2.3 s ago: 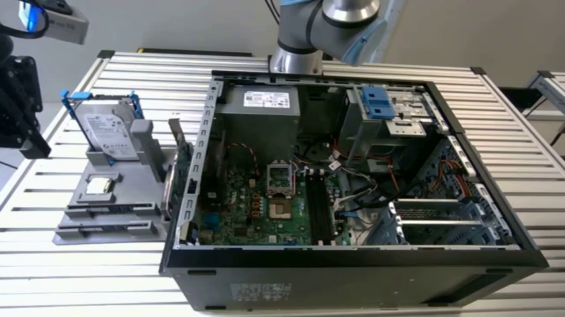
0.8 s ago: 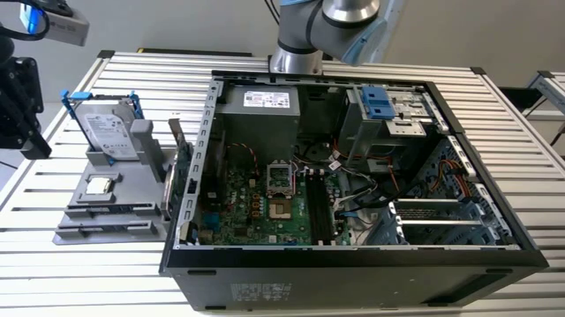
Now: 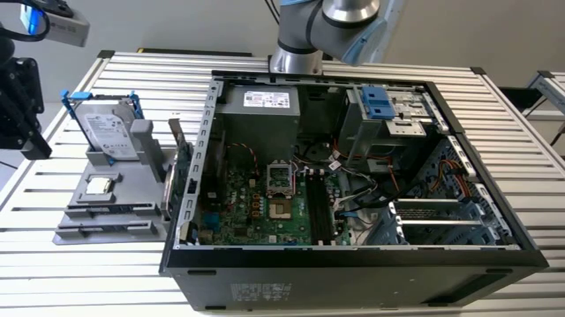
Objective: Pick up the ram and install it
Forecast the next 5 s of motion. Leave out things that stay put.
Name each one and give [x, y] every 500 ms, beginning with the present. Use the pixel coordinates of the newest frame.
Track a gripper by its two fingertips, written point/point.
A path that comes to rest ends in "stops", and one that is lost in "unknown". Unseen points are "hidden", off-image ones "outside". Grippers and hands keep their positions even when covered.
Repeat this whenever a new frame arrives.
gripper: [42, 155]/[42, 155] [42, 156]/[42, 156] [42, 156]/[42, 156] [42, 156]/[42, 156] [43, 156]/[43, 156] [43, 157]/[43, 157] [47, 157]/[47, 157] [54, 159]/[54, 159] [57, 162]/[57, 162] stops

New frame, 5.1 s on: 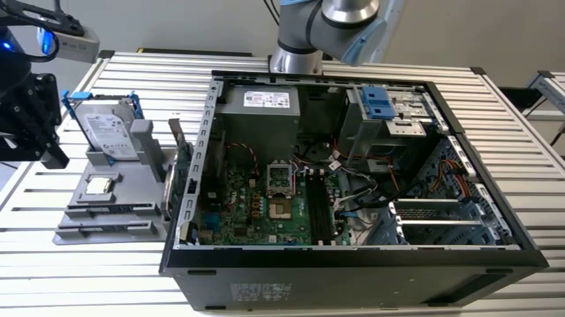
gripper: [59, 165]/[59, 165] [67, 132]/[38, 188] [67, 132]/[38, 188] [68, 133]/[39, 188] [69, 134]/[40, 190] [70, 136]/[42, 191] [71, 138]/[44, 193] [73, 140]/[46, 195] [74, 142]/[47, 197] stops

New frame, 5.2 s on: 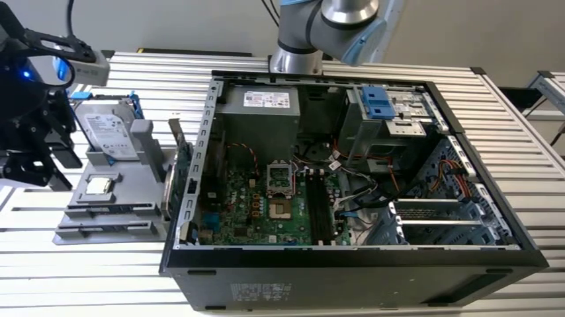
gripper: [77, 146]/[51, 201] [77, 148]/[53, 202] [78, 149]/[54, 203] [79, 151]/[55, 205] [80, 152]/[57, 206] [81, 153]/[58, 207] [82, 155]/[59, 208] [82, 156]/[60, 209] stops

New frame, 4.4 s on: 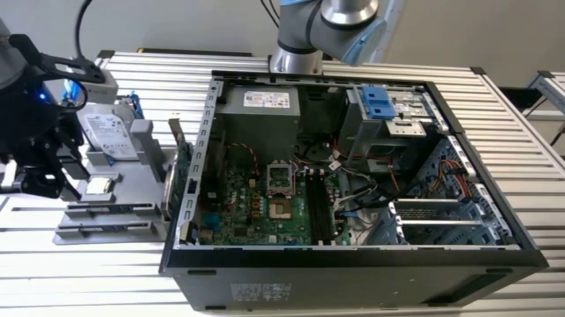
gripper: [84, 158]/[61, 211] [84, 159]/[62, 213] [85, 161]/[64, 214] [86, 162]/[65, 215] [87, 163]/[66, 216] [88, 165]/[67, 217] [89, 166]/[68, 219] [89, 167]/[69, 220] stops

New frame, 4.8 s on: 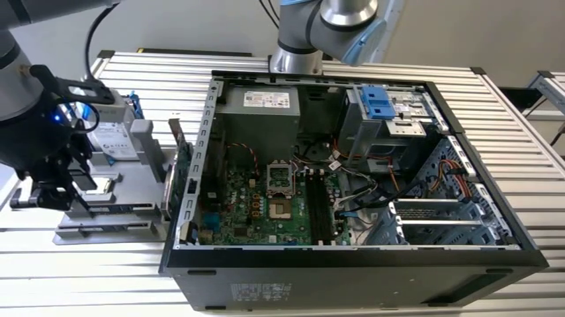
gripper: [91, 170]/[71, 222] [92, 171]/[72, 223] [92, 172]/[73, 224] [93, 173]/[73, 225] [93, 173]/[73, 225] [93, 174]/[74, 225] [95, 176]/[76, 227] [96, 178]/[77, 229] [97, 180]/[79, 231] stops

